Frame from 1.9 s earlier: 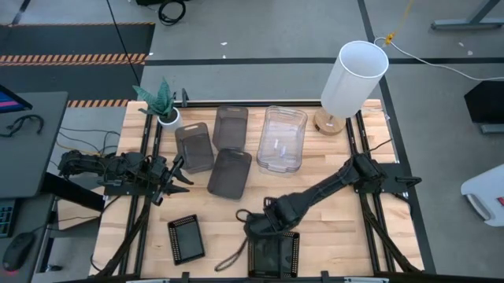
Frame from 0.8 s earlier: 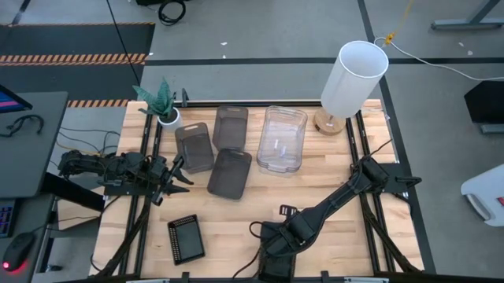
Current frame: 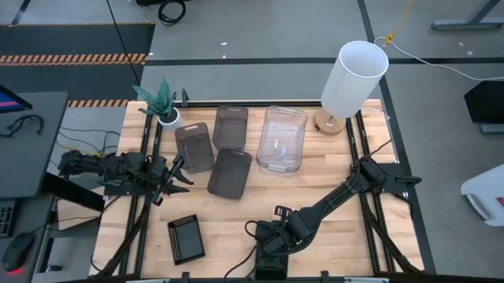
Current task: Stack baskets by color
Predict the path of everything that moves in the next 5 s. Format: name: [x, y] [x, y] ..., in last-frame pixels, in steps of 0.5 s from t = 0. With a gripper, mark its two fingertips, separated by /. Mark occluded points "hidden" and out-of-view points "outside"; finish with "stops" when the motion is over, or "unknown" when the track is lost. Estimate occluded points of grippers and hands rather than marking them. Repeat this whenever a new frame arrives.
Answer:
black perforated basket: [271, 258] [270, 257] [271, 249] [274, 229] [275, 219] stops
black perforated basket: [272, 258] [271, 257] [272, 249] [274, 229] [275, 219] stops
robot's left gripper: [193, 185]/[189, 191] [193, 185]/[189, 191] [193, 185]/[189, 191] [192, 185]/[189, 191] [193, 187]/[189, 191] [193, 186]/[189, 190] [196, 175]/[195, 180] [195, 202]/[194, 207] [192, 220]/[192, 226] [205, 205]/[206, 211] [233, 197]/[232, 204]
robot's right gripper: [272, 242]/[273, 236] [273, 238]/[274, 232] [269, 250]/[270, 244] [274, 224]/[275, 221] [268, 205]/[268, 202] [270, 197]/[270, 197] [288, 178]/[288, 178] [301, 173]/[301, 172] [307, 164]/[307, 163] stops

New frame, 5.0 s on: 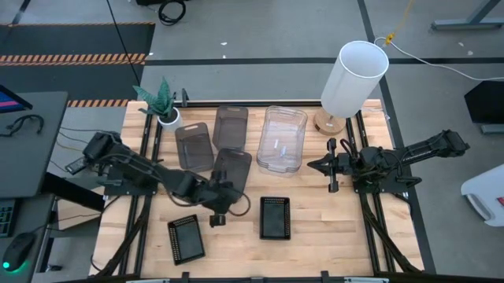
gray translucent basket: [229, 174] [229, 174] [229, 174] [226, 175] [217, 161] [196, 143] [189, 139] [191, 146] stops
robot's left gripper: [233, 197]/[232, 204] [230, 191]/[228, 205] [228, 197]/[227, 201] [228, 204]/[228, 204] [218, 188]/[218, 188] [200, 167]/[200, 167] [196, 162]/[196, 163] [197, 167]/[197, 170] [212, 149]/[215, 159] [231, 143]/[233, 151] [231, 147]/[232, 154]

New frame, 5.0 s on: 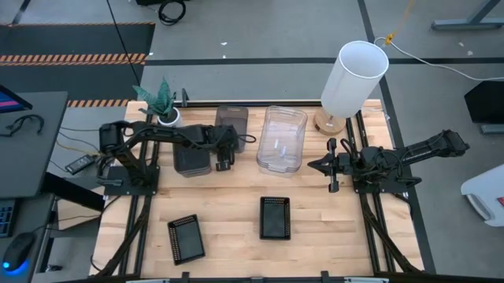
gray translucent basket: [230, 129] [228, 128] [220, 120] [197, 135] [184, 143] [187, 143] [191, 142] [192, 145] stops
robot's left gripper: [231, 147]/[232, 154] [231, 149]/[232, 150] [225, 144]/[225, 144] [197, 165]/[197, 165] [195, 171]/[195, 171] [197, 163]/[197, 163] [194, 162]/[194, 162] [195, 163]/[196, 170] [189, 191]/[191, 200] [186, 205]/[188, 216] [184, 210]/[187, 223]

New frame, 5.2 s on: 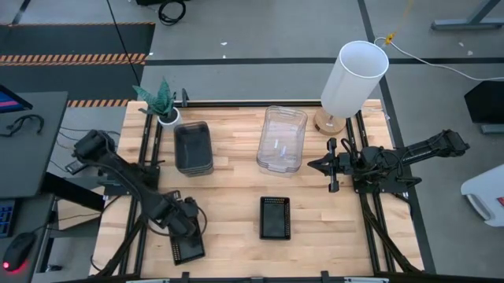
black perforated basket: [186, 239] [190, 238] [209, 230] [238, 220] [260, 218] [268, 219] [271, 219] stops
robot's left gripper: [182, 214]/[184, 227] [183, 219]/[184, 223] [206, 213]/[206, 214] [243, 191]/[243, 191] [266, 194]/[266, 194] [267, 200]/[267, 200] [268, 196]/[267, 204] [268, 197]/[267, 205] [263, 203]/[262, 209] [254, 204]/[253, 207] [245, 201]/[244, 202]

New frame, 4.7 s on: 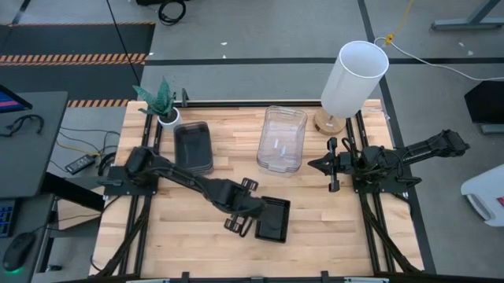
robot's left gripper: [249, 206]/[249, 208] [237, 195]/[237, 196] [220, 178]/[220, 178] [206, 163]/[206, 163] [200, 157]/[200, 158] [201, 165]/[201, 165] [202, 170]/[202, 170] stops

